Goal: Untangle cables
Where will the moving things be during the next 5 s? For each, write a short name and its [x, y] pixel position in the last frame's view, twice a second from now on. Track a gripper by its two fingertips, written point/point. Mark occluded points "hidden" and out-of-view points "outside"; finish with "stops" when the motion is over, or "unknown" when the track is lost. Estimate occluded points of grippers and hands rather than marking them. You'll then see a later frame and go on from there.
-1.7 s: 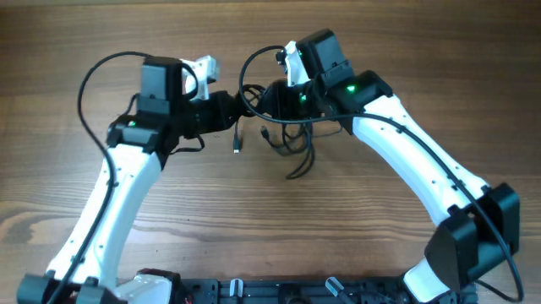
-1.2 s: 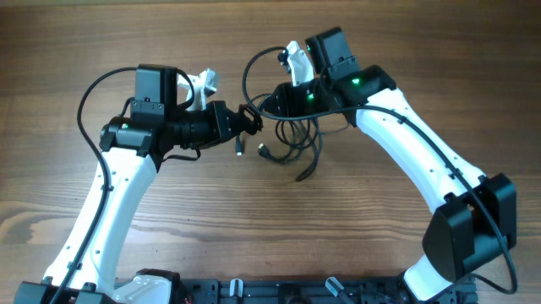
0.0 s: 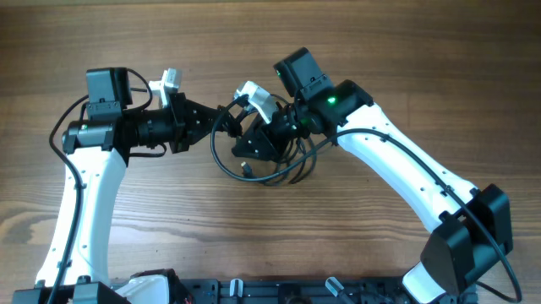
long black cable: [277, 150] [277, 149] [276, 147] [277, 147] [283, 148] [286, 143] [287, 135] [273, 142] [267, 146] stops
thin black USB cable: [262, 145] [261, 142] [260, 139] [260, 139] [270, 139] [273, 136] [275, 131] [255, 142] [249, 149] stops
short black USB cable: [247, 137] [246, 135] [245, 133] [245, 132] [250, 128] [251, 125] [250, 122] [232, 135] [227, 146] [229, 150] [227, 150]
robot's left gripper: [225, 117]/[225, 117] [225, 117]/[225, 117] [230, 120]/[230, 119] [231, 119]/[231, 119] [232, 119]/[232, 119] [225, 125]/[225, 125] [220, 128]/[220, 127] [200, 130]/[201, 130] [218, 154]/[251, 141] [189, 134]/[217, 123] [186, 145]/[205, 135]
robot's right gripper: [235, 152]/[242, 142] [238, 131]/[248, 119] [227, 129]/[235, 116] [224, 126]/[228, 120] [242, 119]/[244, 118] [257, 123]/[260, 123] [279, 102]/[281, 101] [328, 111]/[328, 111] [313, 108]/[323, 107] stops

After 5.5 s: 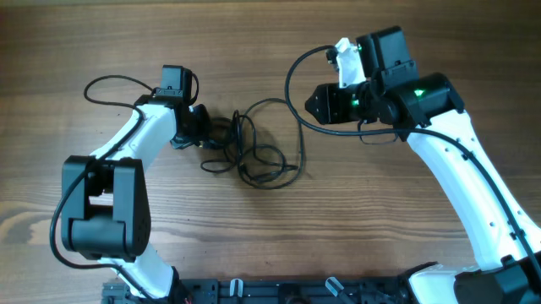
long black cable: [267, 144] [276, 148] [282, 146] [281, 137] [281, 136] [281, 136] [286, 139] [288, 139] [290, 140] [290, 135] [286, 125]
thin black USB cable: [250, 149] [267, 145] [266, 140] [257, 131] [260, 128] [260, 128] [267, 133] [269, 130] [270, 131] [268, 129] [262, 121]
short black USB cable: [227, 146] [252, 136] [254, 136] [247, 141] [250, 139] [250, 139] [257, 144] [258, 137] [259, 136] [256, 135] [247, 130]
robot's left gripper: [204, 134]/[204, 134] [235, 110]/[235, 110] [240, 104]/[240, 104] [243, 104]/[243, 104] [243, 102]/[243, 102] [242, 101]/[242, 101] [255, 112]/[256, 112] [258, 118]/[258, 118] [252, 105]/[252, 105] [239, 102]/[239, 102] [216, 125]/[216, 125]
robot's right gripper: [306, 105]/[322, 103] [252, 115]/[263, 110] [252, 121]/[263, 120] [249, 110]/[261, 110] [241, 114]/[250, 115] [279, 130]/[288, 130] [295, 112]/[311, 111] [294, 104]/[318, 101] [250, 114]/[265, 114] [252, 124]/[257, 124] [254, 123]/[254, 123]

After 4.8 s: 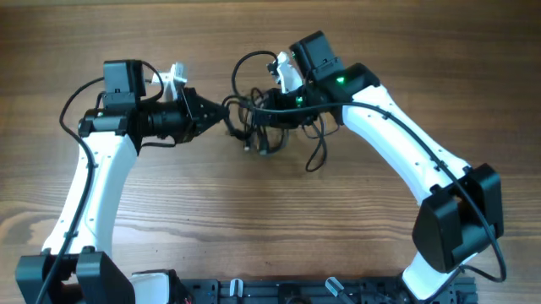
long black cable: [289, 127] [281, 122] [277, 120] [274, 122] [276, 139] [272, 140] [285, 131] [288, 142] [290, 149] stops
thin black USB cable: [264, 122] [260, 121] [254, 113] [250, 112] [258, 133] [258, 131] [276, 101] [287, 112] [294, 118] stops
short black USB cable: [249, 127] [244, 135] [240, 123] [238, 119] [243, 147] [236, 150] [262, 135] [275, 139] [282, 142] stops
robot's left gripper: [226, 112]/[226, 112] [218, 130]/[219, 130] [214, 131]/[214, 131] [218, 81]/[218, 81] [235, 103]/[235, 103] [234, 92]/[234, 92] [193, 35]/[193, 35] [208, 95]/[208, 95] [267, 112]/[267, 112] [278, 131]/[278, 131] [266, 127]/[281, 132]
robot's right gripper: [257, 121]/[258, 122] [249, 123]/[249, 123] [299, 103]/[301, 103] [279, 102]/[295, 99] [264, 122]/[273, 102] [267, 128]/[267, 127] [300, 119]/[304, 119] [288, 123]/[318, 122] [326, 82]/[367, 89] stops

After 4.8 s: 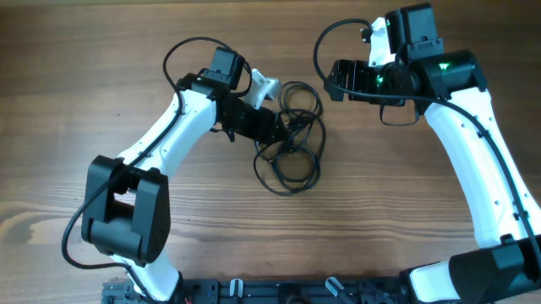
long black cable: [290, 152] [293, 154] [293, 147] [289, 130] [272, 95] [269, 114] [269, 136] [264, 135] [251, 130] [242, 148] [242, 148]
thin black USB cable: [296, 118] [297, 116] [293, 117] [284, 116] [272, 98] [260, 98] [250, 104] [243, 106] [239, 102] stops
short black USB cable: [286, 144] [287, 144] [286, 142] [280, 137] [258, 110] [248, 115] [242, 122] [235, 118] [244, 121] [248, 128] [250, 131]
robot's left gripper: [270, 130]/[287, 136] [289, 144]/[296, 148] [289, 113]/[289, 113] [267, 86]/[267, 86] [252, 30]/[252, 30] [251, 39]/[251, 39] [228, 86]/[228, 86] [196, 57]/[196, 57] [192, 52]/[194, 47] [159, 94]/[182, 65] [116, 131]/[142, 99]
robot's right gripper: [326, 85]/[367, 89] [326, 86]/[367, 90] [313, 85]/[353, 87] [296, 93]/[320, 95] [289, 96]/[312, 98] [287, 77]/[312, 78] [279, 78]/[304, 78] [236, 119]/[251, 98] [214, 130]/[217, 120] [241, 93]/[246, 90] [208, 159]/[230, 151]

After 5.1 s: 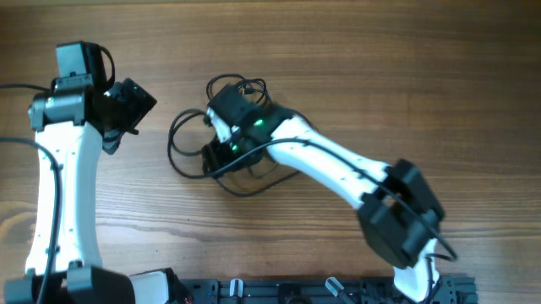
long black cable: [242, 148] [240, 146] [249, 122] [414, 80] [473, 97] [524, 122] [517, 125] [510, 127] [503, 126] [496, 125] [495, 125]
robot's left gripper: [120, 134]/[146, 104] [95, 139]/[118, 106] [103, 135]/[124, 109] [116, 132]/[139, 107] [139, 121]/[166, 98] [149, 118]/[176, 97] [149, 118]/[176, 97] [150, 119]/[178, 97] [150, 120]/[179, 99] [195, 108]/[227, 97] [236, 84]/[258, 82]
robot's right gripper: [205, 171]/[228, 163] [199, 161]/[205, 159] [227, 85]/[229, 84] outside outside outside [477, 42]/[511, 68] [437, 87]/[463, 118] [427, 78]/[437, 117] [354, 65]/[383, 76] [364, 62]/[395, 76]

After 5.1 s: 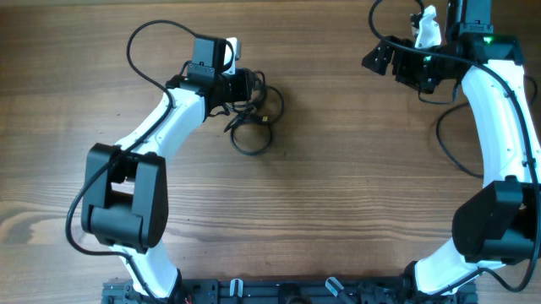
thin black USB cable: [250, 97] [248, 89] [253, 121] [249, 128] [240, 124] [238, 120] [292, 79] [332, 59] [325, 74] [296, 103] [309, 125]
short black USB cable: [252, 128] [252, 122] [232, 133] [223, 137] [219, 137] [213, 136] [217, 135] [203, 132] [178, 137] [238, 135] [230, 138]
robot's left gripper: [242, 84]/[251, 84] [235, 76]/[235, 76] [231, 94]/[231, 94] [207, 102]/[207, 102] [198, 101]/[198, 101] [200, 103]/[200, 103] [190, 117]/[190, 116] [170, 118]/[170, 118] [123, 131]/[123, 130] [218, 105]/[218, 104] [198, 111]/[198, 111]
robot's right gripper: [364, 62]/[395, 76] [346, 65]/[378, 76] [294, 82]/[325, 85] [251, 100]/[281, 101] [239, 122]/[265, 116] [238, 121]/[247, 115] [333, 46]/[333, 46] [402, 30]/[403, 30] [430, 39]/[430, 40] [329, 81]/[330, 82] [323, 77]/[354, 87]

